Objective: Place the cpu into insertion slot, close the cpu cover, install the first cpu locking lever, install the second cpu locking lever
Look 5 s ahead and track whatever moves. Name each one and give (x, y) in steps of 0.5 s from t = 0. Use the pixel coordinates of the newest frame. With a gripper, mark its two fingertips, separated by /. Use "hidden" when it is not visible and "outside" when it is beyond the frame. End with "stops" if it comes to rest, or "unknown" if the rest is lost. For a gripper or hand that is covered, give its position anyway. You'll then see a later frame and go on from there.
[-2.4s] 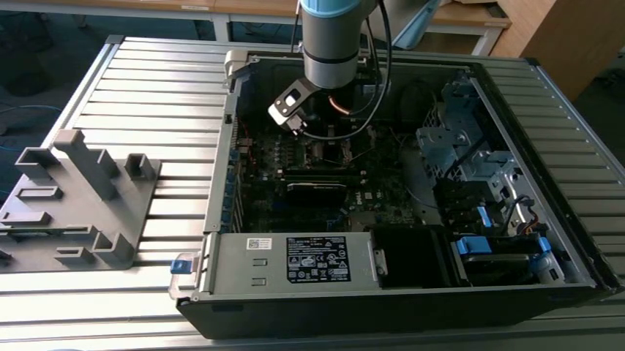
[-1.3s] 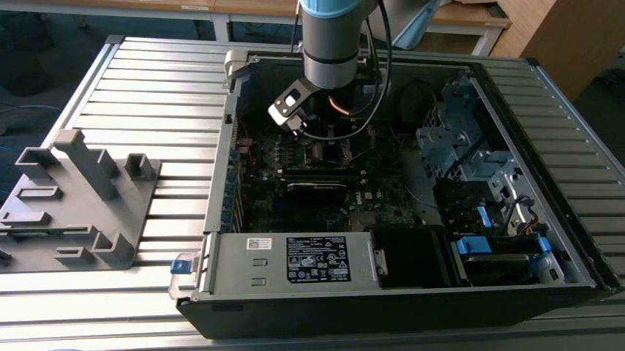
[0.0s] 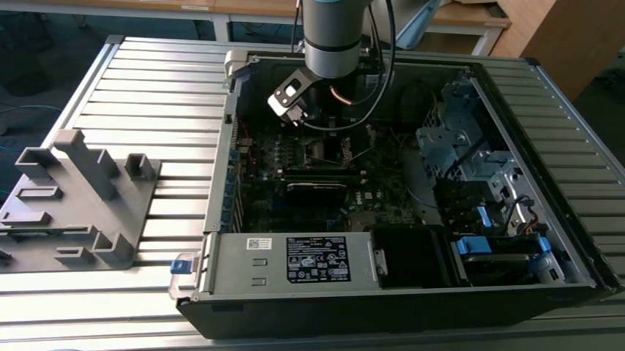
gripper: (332, 157)/(330, 137) (332, 157)/(330, 137) (332, 154)/(331, 140) (332, 151)/(331, 144) (331, 147)/(331, 147) stops

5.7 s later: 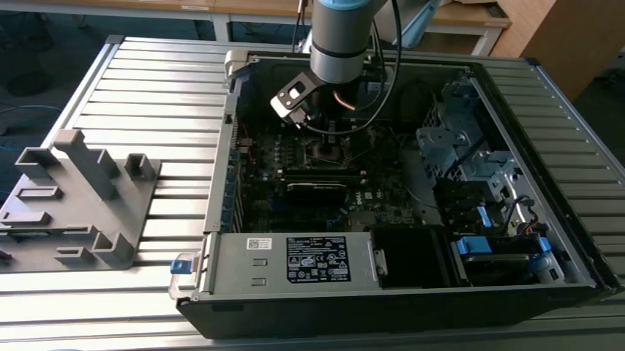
gripper: (328, 151)/(328, 151) (328, 151)/(328, 151) (328, 151)/(328, 151) (328, 150)/(328, 150) (328, 148)/(328, 147) (329, 144)/(329, 144) (329, 140)/(329, 140) (330, 137)/(330, 137) (330, 133)/(330, 133) stops

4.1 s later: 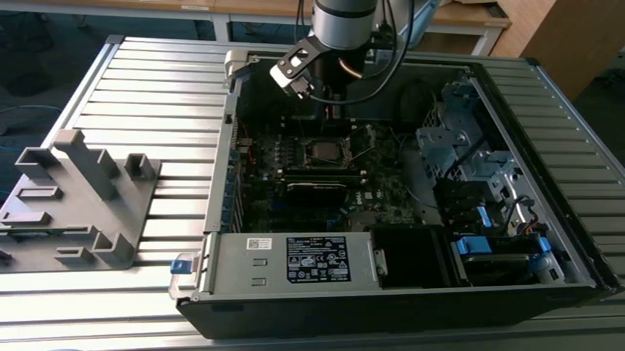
gripper: (330, 133)/(330, 133) (331, 132)/(330, 132) (331, 132)/(331, 132) (334, 132)/(334, 132) (339, 132)/(339, 132) (344, 132)/(344, 131) (344, 131)/(344, 131) (344, 129)/(344, 129) stops

